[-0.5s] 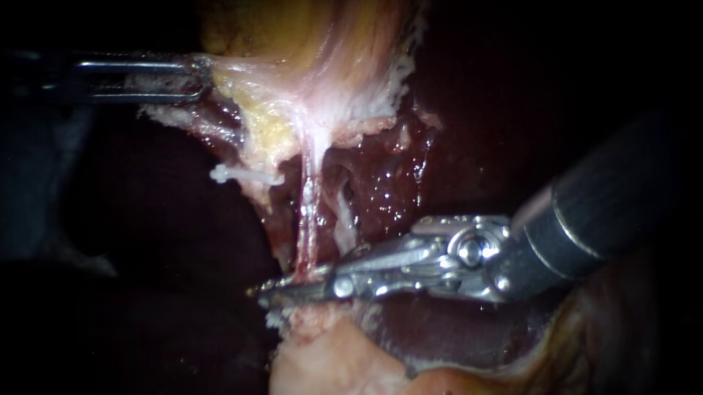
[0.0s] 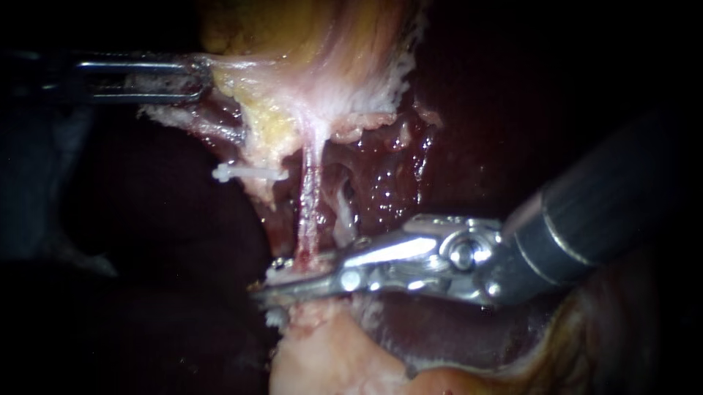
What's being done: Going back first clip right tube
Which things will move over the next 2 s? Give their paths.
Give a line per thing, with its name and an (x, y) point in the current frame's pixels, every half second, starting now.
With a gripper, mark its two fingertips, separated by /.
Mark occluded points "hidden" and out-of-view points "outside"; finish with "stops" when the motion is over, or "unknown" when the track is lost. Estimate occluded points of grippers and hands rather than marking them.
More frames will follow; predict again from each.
white plastic surgical clip: (300, 274) (312, 260) stops
yellow gallbladder with red tube: (308, 75) (309, 75) (314, 75) (319, 76) (322, 77)
left gripper: (211, 75)/(209, 86) (212, 76)/(210, 87) (220, 79)/(218, 90) (229, 82)/(227, 93) (234, 83)/(232, 94)
right gripper: (271, 264)/(252, 296) (302, 235)/(281, 285) (357, 220)/(343, 277) (411, 204)/(405, 268) (444, 195)/(442, 263)

